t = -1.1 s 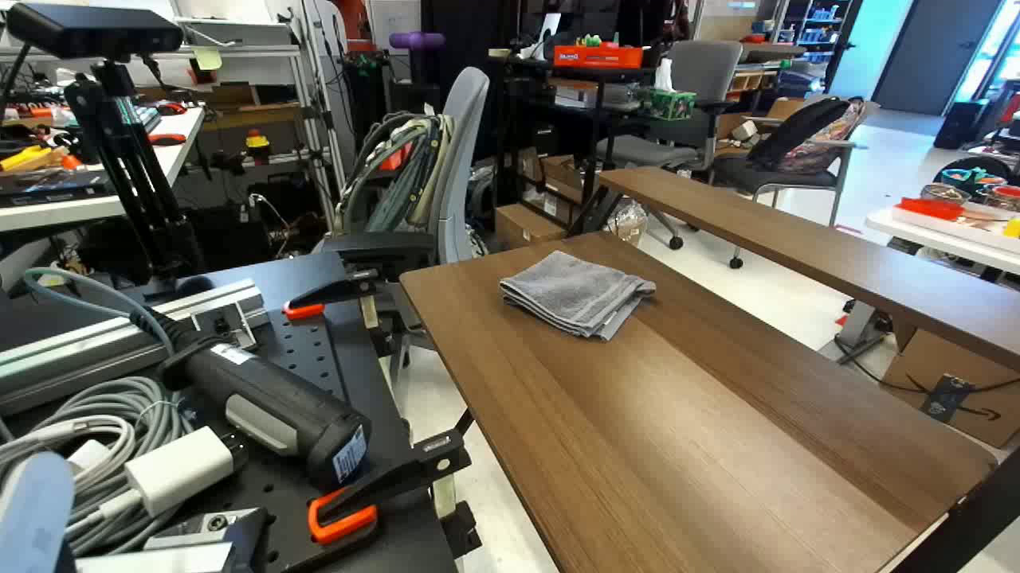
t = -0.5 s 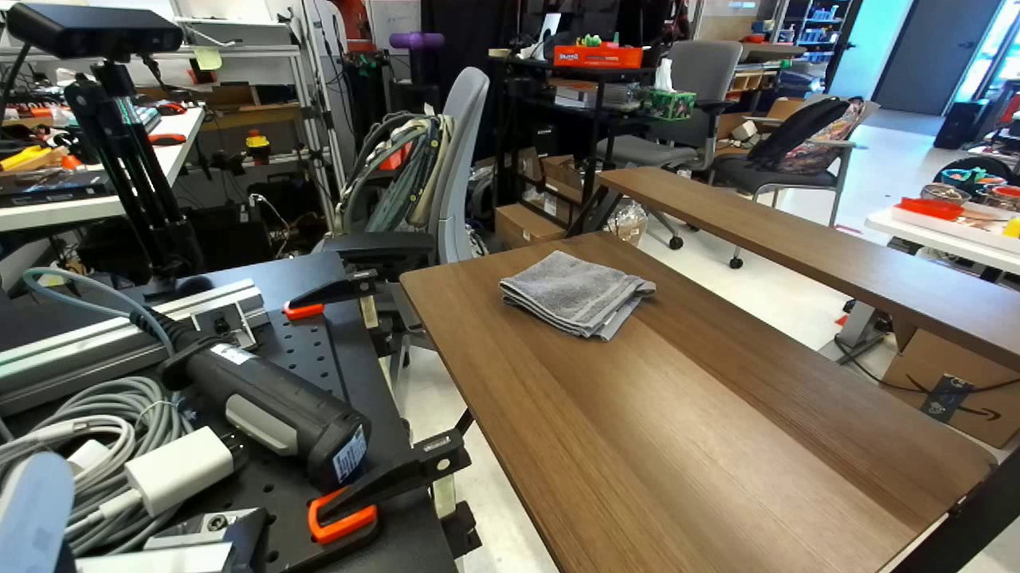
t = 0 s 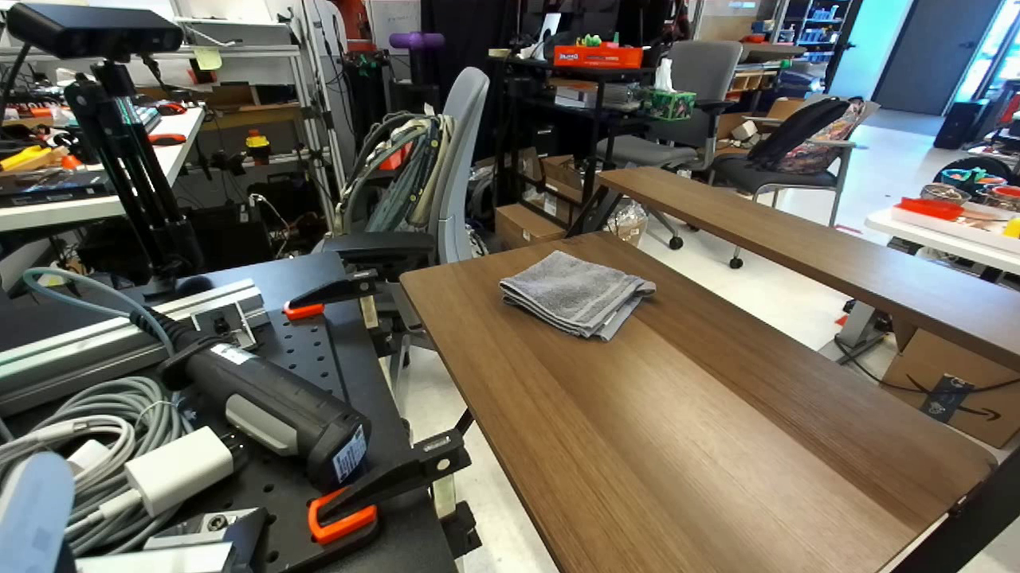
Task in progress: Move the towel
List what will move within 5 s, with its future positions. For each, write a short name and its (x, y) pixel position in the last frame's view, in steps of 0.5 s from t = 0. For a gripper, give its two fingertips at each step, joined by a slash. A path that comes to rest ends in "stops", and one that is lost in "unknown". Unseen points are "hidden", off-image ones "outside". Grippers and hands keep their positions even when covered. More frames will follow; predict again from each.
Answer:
gripper: outside outside outside outside outside outside (508, 112)/(482, 100) (524, 200)/(498, 183) (552, 252)/(529, 231) (568, 276)/(546, 254) (588, 288)/(568, 267)

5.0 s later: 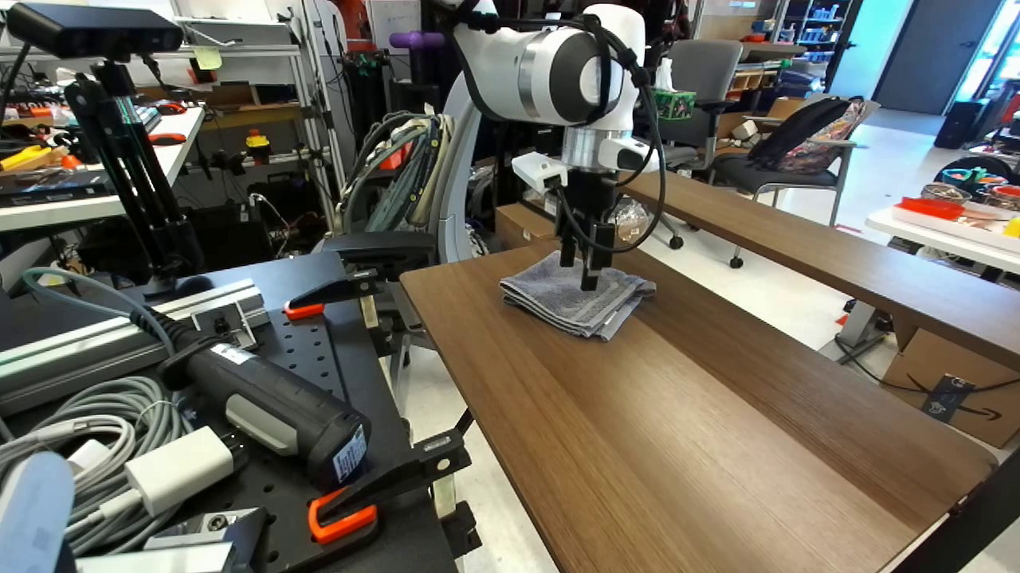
folded gray towel: (577, 293) (579, 295) (584, 299) (596, 311) (613, 327) (623, 336) (623, 336) (623, 336) (625, 337) (637, 343) (681, 371)
gripper: (588, 288)/(568, 267) (591, 304)/(572, 284) (594, 306)/(575, 287) (609, 315)/(590, 295) (632, 333)/(611, 311) (670, 354)/(646, 329) (676, 353)/(652, 327) (637, 340)/(610, 315) (637, 345)/(609, 320) (645, 351)/(617, 325) (693, 383)/(661, 351)

